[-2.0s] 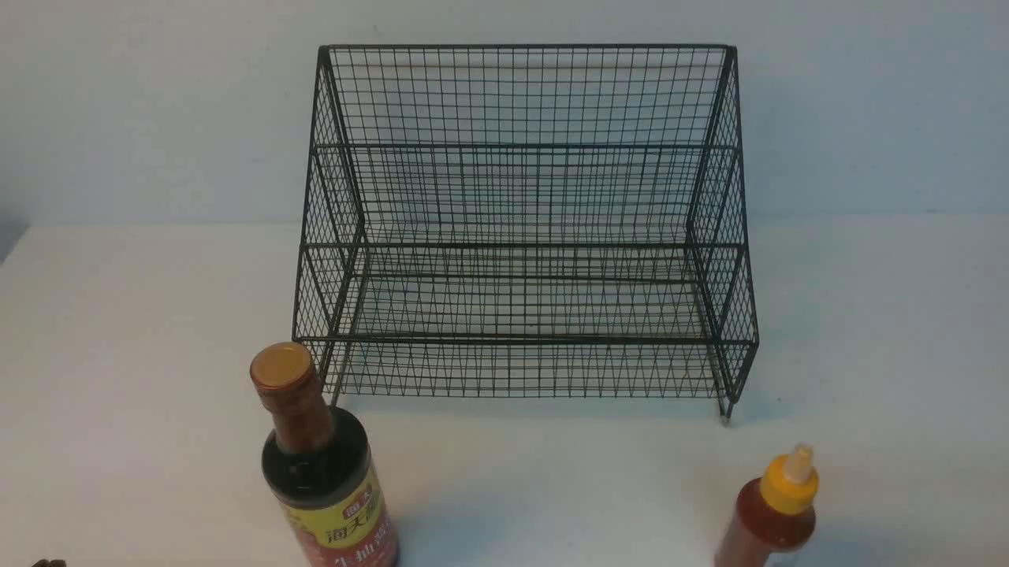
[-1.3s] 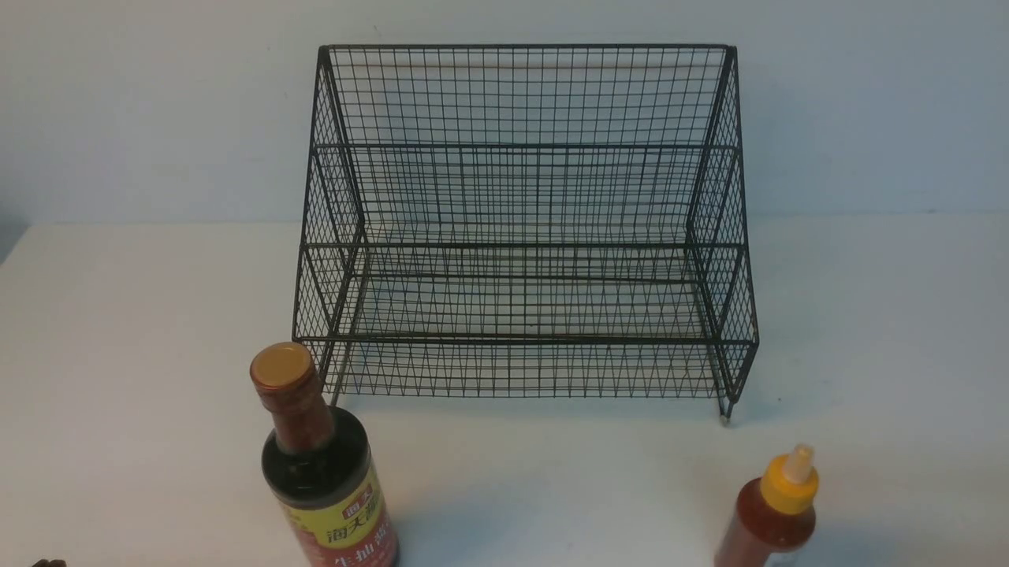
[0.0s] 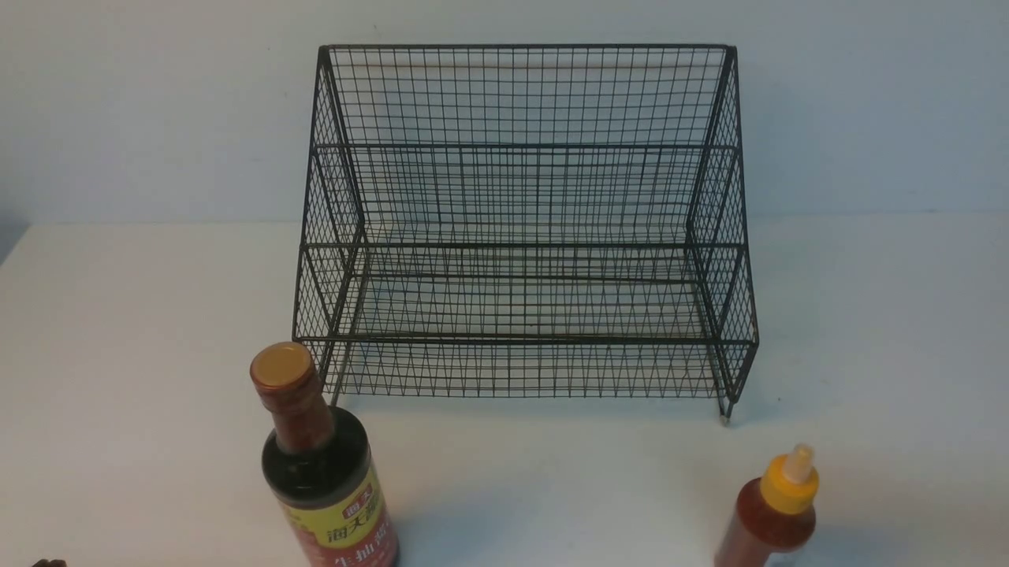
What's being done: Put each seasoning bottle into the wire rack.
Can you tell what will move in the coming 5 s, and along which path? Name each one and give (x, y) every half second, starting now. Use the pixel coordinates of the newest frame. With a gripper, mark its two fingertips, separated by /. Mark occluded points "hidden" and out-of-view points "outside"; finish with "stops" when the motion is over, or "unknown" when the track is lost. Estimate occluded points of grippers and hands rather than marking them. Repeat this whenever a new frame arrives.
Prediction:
red sauce squeeze bottle with yellow cap: (766, 526) (766, 526) (766, 526) (766, 526) (762, 474) (757, 409) (752, 344) (737, 324) (720, 317) (706, 310) (702, 310)
robot's right gripper: outside outside (921, 491)/(931, 485) (819, 509)/(862, 474) (753, 521)/(821, 488) (750, 506)/(805, 478) (765, 370)/(805, 350) (723, 211)/(762, 190) (703, 266)/(738, 244) (689, 279)/(724, 261) (689, 280)/(728, 265)

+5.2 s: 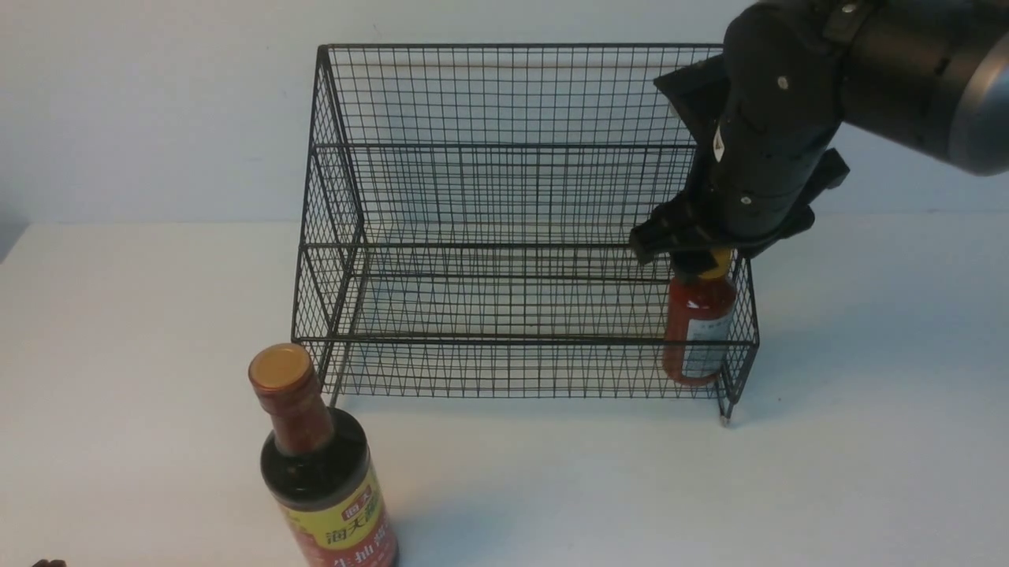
robot's right gripper: (685, 271)/(739, 249) (690, 258)/(758, 230) (679, 132)/(757, 108) outside outside (987, 499)/(987, 499) (994, 507)/(994, 507) outside outside stops

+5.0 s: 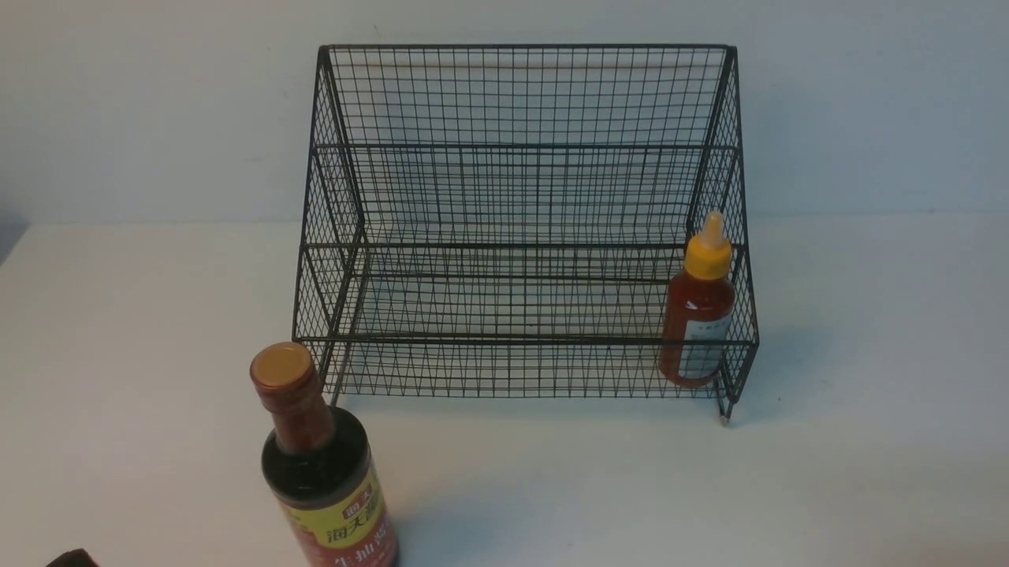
dark soy sauce bottle: (325, 479) (325, 479) (325, 479) (325, 479) (325, 479) (320, 472) (317, 394) (331, 284) (376, 239) (436, 231) (480, 232)
robot's left gripper: outside (90, 543)/(90, 543) (74, 501)/(76, 502) (191, 378)/(268, 412) (261, 341)/(330, 380) (283, 343)/(314, 359) (263, 274)/(295, 294) (215, 53)/(252, 60) outside (469, 17)/(504, 29) (483, 58)/(515, 73)

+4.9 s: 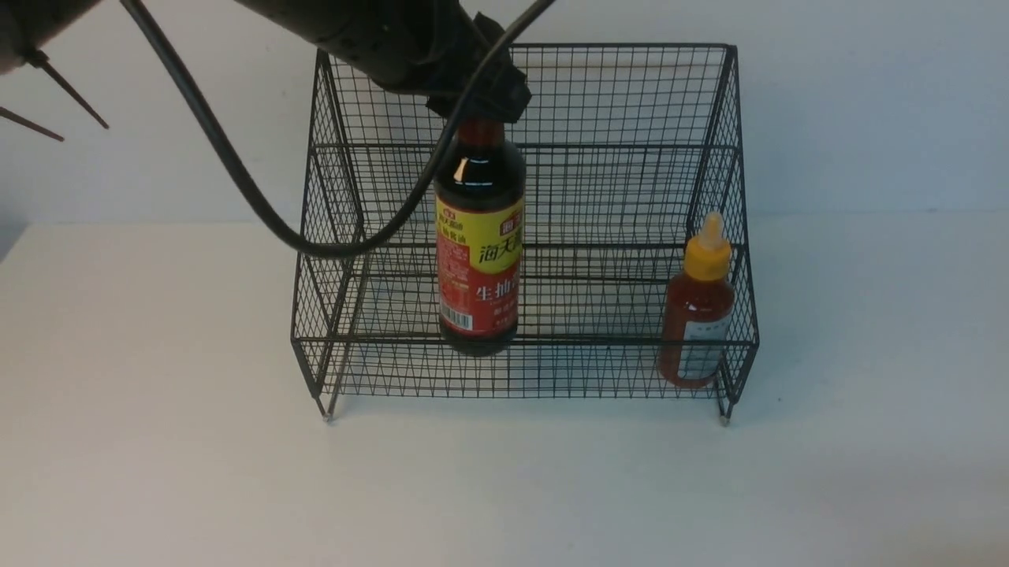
dark soy sauce bottle: (479, 225) (481, 246) (483, 265) stops
robot's left gripper: (480, 50)/(512, 64) (491, 87)/(521, 101) (489, 123)/(518, 137) (472, 116)/(525, 137) outside/(409, 14) outside (72, 413)/(73, 414) (128, 465)/(129, 465) (36, 512)/(37, 512) outside outside

